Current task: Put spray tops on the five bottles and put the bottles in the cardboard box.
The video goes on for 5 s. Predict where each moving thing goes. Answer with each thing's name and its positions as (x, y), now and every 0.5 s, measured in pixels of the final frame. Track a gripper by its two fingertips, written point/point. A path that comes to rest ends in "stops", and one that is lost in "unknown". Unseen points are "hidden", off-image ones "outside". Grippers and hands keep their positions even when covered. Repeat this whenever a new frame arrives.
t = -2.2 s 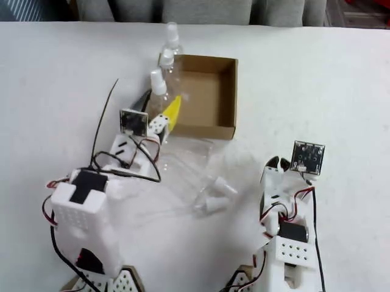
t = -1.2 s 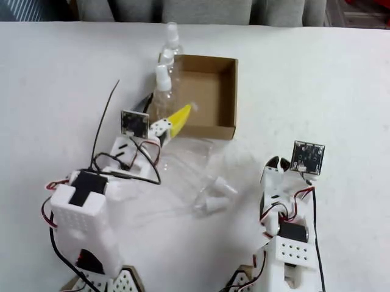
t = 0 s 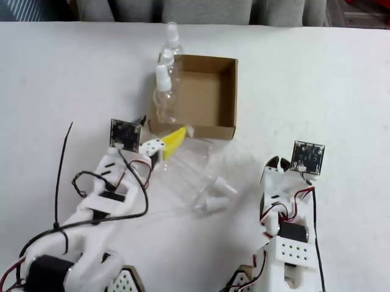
left gripper: (146, 116)/(186, 127) (138, 118)/(143, 119) (115, 144)/(120, 145) (110, 163)/(115, 164) (110, 175)/(115, 176) (106, 181)/(111, 182) stops
right gripper: (278, 156)/(282, 158) (278, 156)/(282, 158) (278, 156)/(282, 158) (278, 156)/(282, 158) (279, 153)/(283, 155) (258, 137)/(263, 137) (224, 156)/(234, 150) (190, 176)/(204, 163) (168, 185)/(190, 164) (166, 186)/(189, 164) (166, 186)/(186, 165)

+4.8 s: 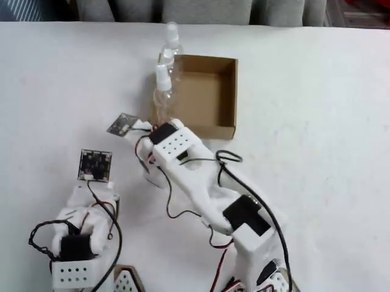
left gripper: (105, 181)/(110, 182) (105, 181)/(110, 182) (105, 181)/(110, 182) (105, 181)/(110, 182) (105, 181)/(110, 182) (106, 181)/(111, 182) (106, 181)/(111, 182) (122, 178)/(126, 181) (144, 182)/(147, 186) (185, 220)/(185, 224) (191, 207)/(191, 213)
right gripper: (165, 186)/(188, 164) (171, 179)/(192, 161) (200, 164)/(225, 153) (254, 164)/(283, 164) (299, 186)/(327, 196) (299, 184)/(327, 194) (297, 182)/(325, 192) stops

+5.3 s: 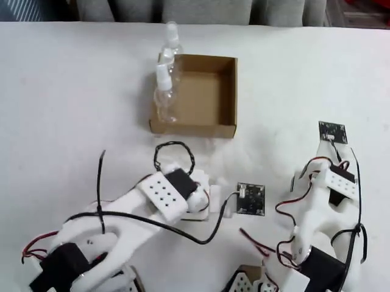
left gripper: (195, 200)/(195, 206) (195, 197)/(196, 225) (193, 189)/(195, 218) (194, 187)/(198, 215) (198, 184)/(203, 210) (202, 183)/(208, 207) (205, 186)/(209, 210) (208, 192)/(208, 215) (208, 192)/(208, 219) (210, 190)/(211, 216) (213, 191)/(214, 213)
right gripper: (294, 181)/(322, 190) (294, 181)/(322, 190) (299, 182)/(327, 192) (302, 183)/(330, 194) stops

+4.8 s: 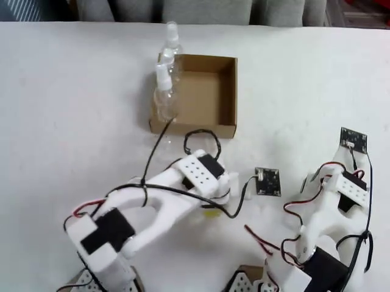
clear plastic bottle: hidden hidden hidden hidden hidden hidden hidden (334, 126) (326, 112) (293, 112) (240, 122)
left gripper: (211, 189)/(213, 214) (216, 192)/(215, 212) (210, 195)/(210, 212) (179, 202)/(182, 220) (137, 202)/(144, 218) (129, 192)/(137, 204) (121, 182)/(130, 192) stops
right gripper: (305, 184)/(333, 195) (305, 184)/(333, 195) (305, 184)/(333, 195) (305, 184)/(333, 195) (306, 179)/(334, 190) (311, 163)/(340, 173) (316, 147)/(347, 156) (323, 123)/(354, 132) (313, 100)/(346, 107) (277, 101)/(312, 105) (222, 114)/(258, 111)

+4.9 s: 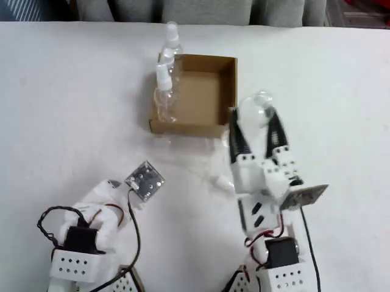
clear plastic bottle: (253, 117) (204, 135) (182, 148) (180, 155) stops
white spray top with tube: hidden hidden hidden (81, 134) (89, 97) (116, 52) (147, 46) (137, 58) (141, 69) (148, 80) (159, 96)
left gripper: (121, 183)/(130, 193) (121, 183)/(130, 193) (110, 176)/(122, 182) (85, 145)/(102, 145) (78, 87)/(102, 85) (101, 40)/(129, 37) (133, 37)/(161, 33) (121, 48)/(150, 43) (126, 59)/(153, 55) (134, 71)/(160, 68) (148, 89)/(171, 86)
right gripper: (235, 108)/(272, 107) (186, 133)/(220, 121) (163, 150)/(194, 132) (162, 157)/(191, 140) (162, 160)/(191, 144) stops

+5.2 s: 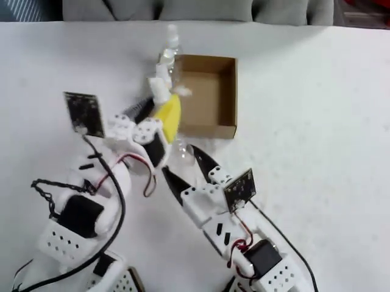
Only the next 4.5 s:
clear plastic bottle: (179, 158) (179, 158) (179, 158) (185, 156) (191, 154) (199, 149) (208, 141) (212, 132) (194, 114) (179, 120)
white spray top with tube: (164, 102) (176, 120) (175, 128) (182, 128) (188, 127) (198, 122) (211, 114) (220, 108) (199, 82) (178, 88)
left gripper: (154, 97)/(176, 94) (168, 114)/(190, 114) (168, 123)/(188, 124) (165, 129)/(192, 135) (162, 136)/(195, 147) (161, 141)/(188, 151) (162, 145)/(166, 148) (171, 169)/(175, 172) (180, 172)/(184, 175) (185, 167)/(190, 170)
right gripper: (163, 161)/(191, 145) (163, 161)/(191, 145) (163, 161)/(190, 145) (168, 156)/(196, 142) (173, 152)/(202, 138) (181, 144)/(212, 132) (191, 134)/(225, 126) (196, 125)/(233, 119) (175, 103)/(211, 93) (160, 112)/(192, 100)

